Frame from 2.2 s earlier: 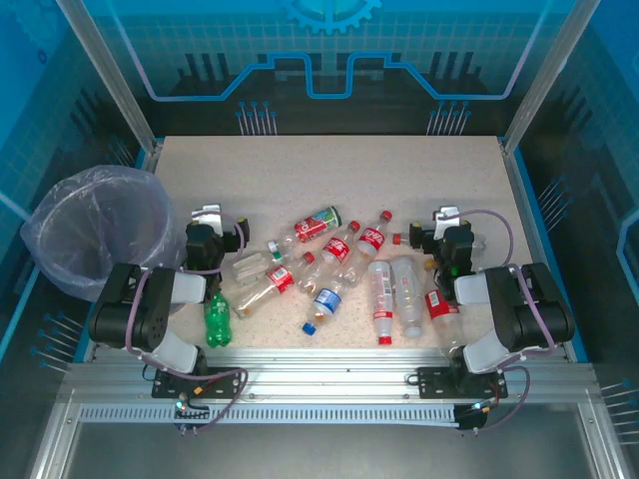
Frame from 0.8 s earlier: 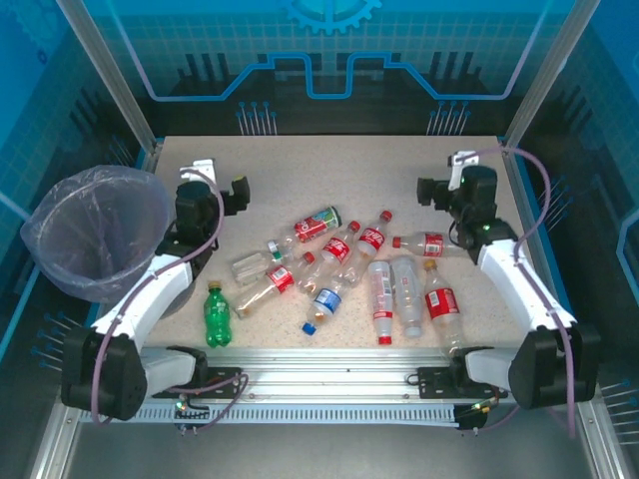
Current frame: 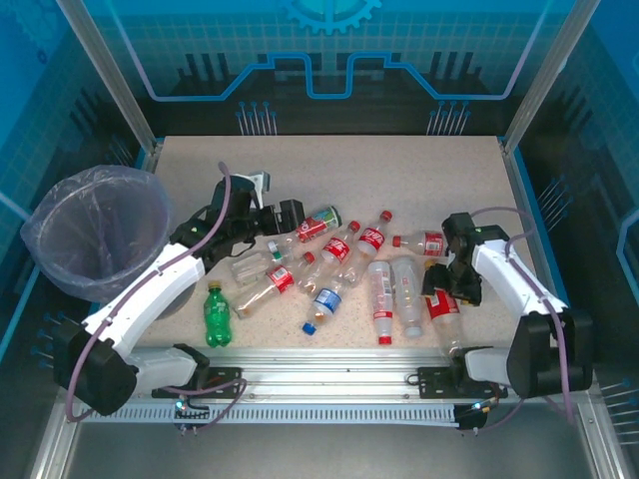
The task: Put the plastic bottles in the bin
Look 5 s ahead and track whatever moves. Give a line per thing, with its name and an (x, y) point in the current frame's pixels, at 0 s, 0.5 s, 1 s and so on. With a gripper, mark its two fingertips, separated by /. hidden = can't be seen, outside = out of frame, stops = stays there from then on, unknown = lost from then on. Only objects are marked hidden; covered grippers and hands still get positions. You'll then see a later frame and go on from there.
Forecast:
orange-capped bottle with red label: (443, 309) (443, 306) (418, 276) (392, 245) (360, 213) (301, 173) (221, 145) (111, 195) (106, 217) (144, 198) (201, 166)
grey bin with plastic liner: (110, 242) (110, 242) (110, 242) (110, 242) (110, 242) (110, 242) (110, 242) (111, 242) (113, 242) (137, 225) (179, 193)
robot's left gripper: (269, 216)/(300, 211) (273, 221)/(302, 216) (328, 227)/(348, 228) (363, 238)/(382, 244) (364, 233)/(382, 238) (357, 217)/(373, 222) (212, 163)/(236, 160) (98, 219)/(122, 204) (114, 247)/(133, 233) (152, 230)/(170, 219) (207, 190)/(223, 184)
robot's right gripper: (431, 295)/(460, 302) (431, 295)/(452, 300) (411, 227)/(426, 235) (379, 207)/(389, 217) (368, 206)/(377, 215) (366, 180)/(381, 196) (383, 170)/(400, 184) (379, 184)/(399, 196) (380, 189)/(402, 199) (377, 192)/(399, 202) (389, 209)/(417, 218)

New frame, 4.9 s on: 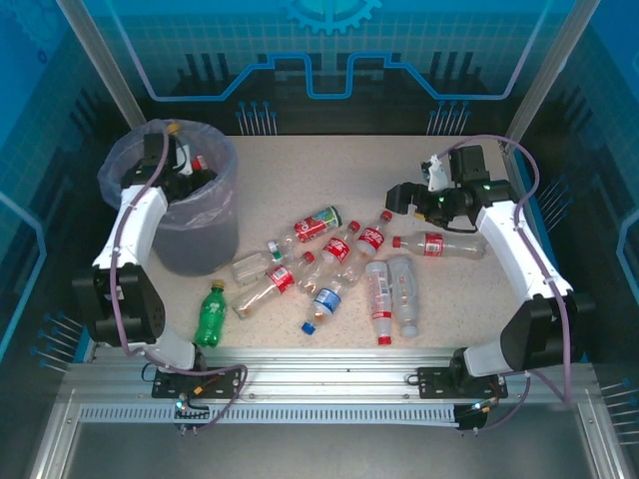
orange-capped bottle with red label: (196, 168) (226, 150) (239, 158) (236, 172) (228, 180) stops
clear bottle with pale label: (404, 294) (404, 294) (404, 294) (408, 295) (414, 296) (399, 258) (371, 237) (361, 231) (329, 197) (254, 116) (220, 124)
grey bin with plastic liner: (174, 196) (205, 174) (215, 166) stops
green soda bottle: (212, 314) (207, 314) (203, 314) (200, 313) stops
robot's left gripper: (200, 194)/(216, 188) (233, 170)/(248, 165) (237, 168)/(258, 164) (229, 169)/(261, 164) (214, 148)/(249, 143) (264, 174)/(292, 171) (336, 210)/(357, 208) (353, 209)/(371, 208) (349, 190)/(363, 189) (243, 97)/(258, 92) (201, 106)/(219, 99)
robot's right gripper: (387, 205)/(414, 214) (403, 227)/(435, 237) (405, 273)/(437, 281) (403, 288)/(431, 295) (402, 296)/(422, 301) (390, 252)/(407, 251) (360, 234)/(366, 231) (351, 233)/(356, 230) (360, 222)/(369, 217) (380, 239)/(405, 244) (376, 288)/(405, 291)

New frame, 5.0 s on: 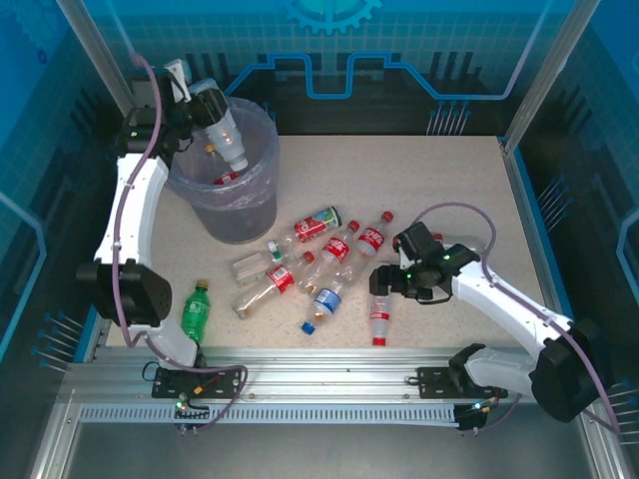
clear bottle with pale label: (220, 124) (218, 147) (217, 171) (215, 185) stops
red-capped bottle with white label: (381, 302) (384, 303) (388, 303) (385, 293) (374, 265) (363, 238) (356, 221) (328, 194) (205, 104) (202, 139) (226, 172)
robot's left gripper: (202, 107)/(219, 100) (214, 142)/(231, 137) (210, 159)/(243, 151) (187, 121)/(225, 114) (266, 157)/(300, 160) (333, 209)/(356, 209) (356, 209)/(371, 208) (335, 176)/(348, 174) (191, 92)/(203, 86) (194, 133)/(207, 128) (220, 164)/(234, 161)
robot's right gripper: (376, 288)/(405, 291) (373, 309)/(396, 311) (376, 307)/(394, 309) (379, 292)/(395, 292) (367, 247)/(378, 245) (351, 237)/(358, 233) (348, 235)/(355, 231) (382, 222)/(400, 216) (406, 221)/(433, 222) (419, 231)/(447, 238) (391, 262)/(416, 270)

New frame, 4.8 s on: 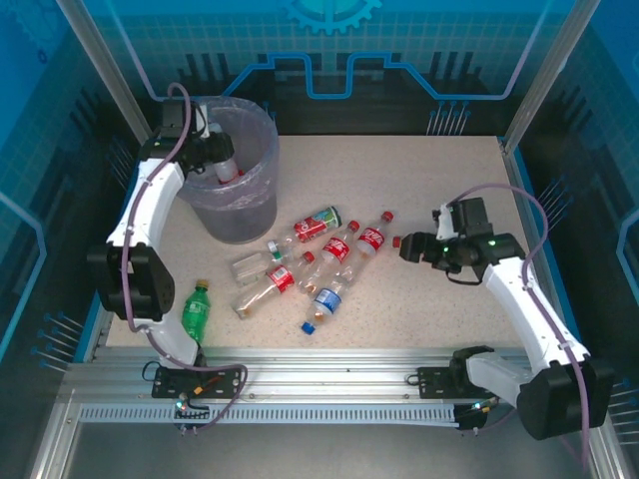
red-capped bottle with white label: (223, 158) (231, 193) (229, 197) (229, 197) hidden hidden (229, 197) stops
blue-capped bottle with blue label: (327, 300) (327, 300) (327, 300) (320, 295) (330, 284) (357, 248) (367, 223) (365, 215) (338, 189) (293, 146) (254, 116)
robot's left gripper: (214, 151)/(227, 147) (223, 172)/(239, 168) (209, 162)/(243, 155) (186, 141)/(226, 135) (224, 179)/(262, 177) (257, 198)/(289, 201) (327, 232)/(352, 237) (353, 230)/(374, 233) (358, 226)/(374, 228) (352, 215)/(366, 216) (224, 118)/(241, 113)
robot's right gripper: (404, 251)/(429, 258) (366, 274)/(388, 280) (332, 298)/(355, 304) (315, 289)/(336, 295) (325, 284)/(341, 288) (353, 254)/(368, 259) (376, 210)/(388, 216) (369, 208)/(379, 215) (368, 207)/(381, 216) (396, 196)/(413, 209) (407, 214)/(428, 226)

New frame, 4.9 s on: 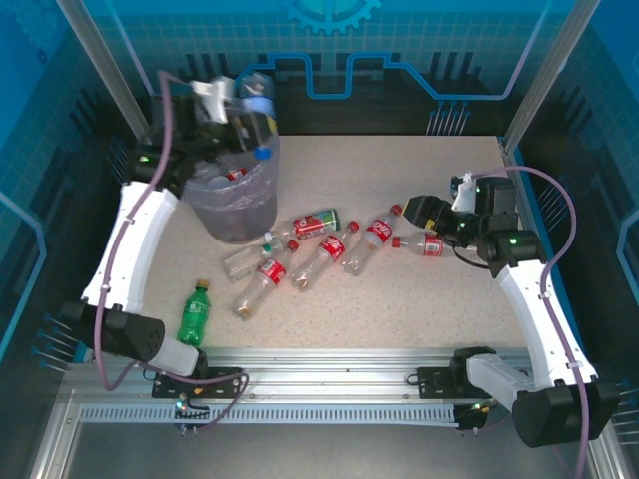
blue-capped bottle with blue label: (258, 112) (238, 134) (226, 155) (240, 164) hidden hidden hidden hidden hidden hidden hidden
red-capped cola bottle: (440, 244) (440, 244) (440, 244) (440, 244) (440, 244) (440, 244) (443, 248) (448, 258) (423, 245) (397, 232) (394, 226)
robot's left gripper: (256, 129)/(273, 126) (208, 145)/(226, 141) (222, 165)/(240, 164) (228, 172)/(258, 172) (218, 160)/(253, 161) (212, 154)/(252, 160) (228, 194)/(265, 200) (257, 196)/(292, 204) (320, 195)/(351, 207) (377, 223)/(404, 233) (386, 226)/(410, 233)
robot's right gripper: (406, 209)/(426, 222) (411, 227)/(435, 238) (416, 235)/(443, 245) (422, 240)/(452, 249) (433, 234)/(468, 246) (456, 236)/(474, 264) (457, 234)/(464, 262) (459, 241)/(465, 260) (445, 197)/(454, 209) (395, 201)/(404, 209) (392, 197)/(401, 205)

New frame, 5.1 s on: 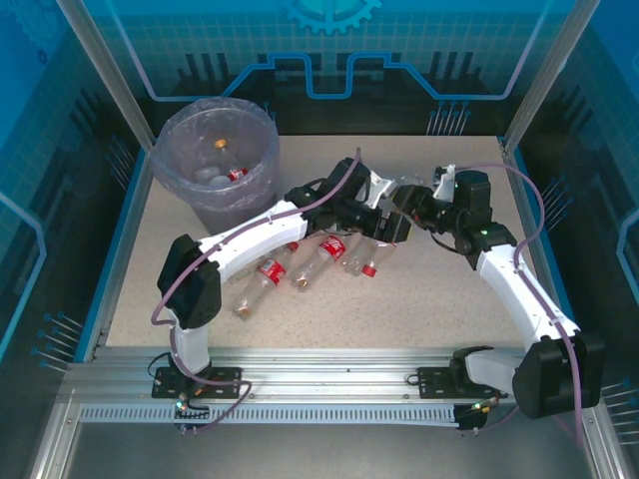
red-capped cola bottle: (394, 225) (394, 225) (385, 208) (297, 140) (213, 103) (215, 144) (221, 166) (223, 173) stops
robot's left gripper: (388, 228)/(409, 235) (389, 229)/(404, 234) (386, 223)/(399, 227) (320, 129)/(334, 131) (196, 102)/(213, 99) (216, 156)/(231, 152) (212, 160)/(242, 154) (216, 135)/(237, 132) (228, 161)/(242, 158) (221, 157)/(245, 153) (200, 135)/(238, 133)
robot's right gripper: (392, 196)/(401, 204) (391, 193)/(403, 205) (432, 186)/(449, 205) (442, 191)/(458, 210) (440, 197)/(458, 214) (440, 197)/(457, 215) (439, 199)/(456, 216) (434, 201)/(452, 218) (412, 212)/(433, 225) (392, 222)/(410, 234) (379, 219)/(399, 234)

